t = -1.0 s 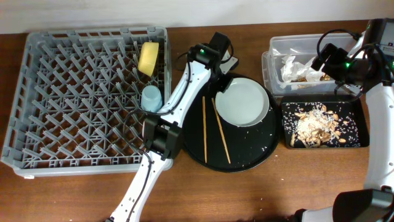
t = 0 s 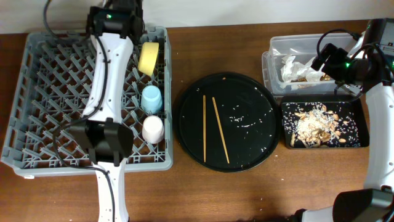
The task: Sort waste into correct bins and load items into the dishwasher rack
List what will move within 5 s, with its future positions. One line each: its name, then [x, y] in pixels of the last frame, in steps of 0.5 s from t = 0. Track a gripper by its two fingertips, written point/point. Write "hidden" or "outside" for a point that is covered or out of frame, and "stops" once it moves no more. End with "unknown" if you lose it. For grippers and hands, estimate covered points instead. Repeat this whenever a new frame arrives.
wooden chopstick: [204, 129] [204, 129] [204, 129] [201, 130] [195, 115] [137, 108] hidden [124, 125] stops
wooden chopstick: [220, 130] [220, 130] [220, 130] [217, 133] [215, 134] [215, 134] [215, 134] [215, 134] [207, 134] [191, 104] [129, 100]
round black tray: [227, 122] [227, 122] [227, 122] [226, 127] [226, 129] stops
robot's left gripper: [90, 25]/[90, 25] [100, 39]/[117, 45] [199, 83]/[211, 87] [203, 107]/[207, 108] [208, 95]/[209, 95] [121, 60]/[121, 60] [137, 67]/[152, 70] [214, 105]/[225, 109] [217, 109]/[221, 110] [215, 86]/[215, 86] [123, 66]/[123, 66]

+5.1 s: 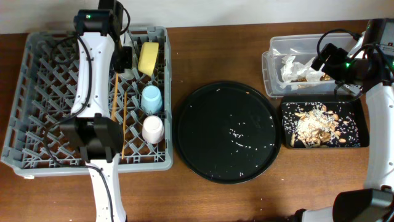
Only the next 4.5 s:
wooden chopstick: [114, 101] [118, 119] stops
robot's left gripper: [117, 72]/[120, 72] [102, 25]/[129, 26] [78, 14]/[122, 16] [79, 15]/[123, 16] [79, 15]/[123, 16] [79, 15]/[123, 16] [83, 17]/[126, 22] [87, 76]/[123, 78] [86, 135]/[122, 132] [91, 143]/[126, 141]
robot's right gripper: [314, 61]/[341, 79] [314, 61]/[341, 79] [309, 60]/[337, 77] [307, 111]/[341, 119] [291, 126]/[322, 129] [285, 131]/[314, 135] stops

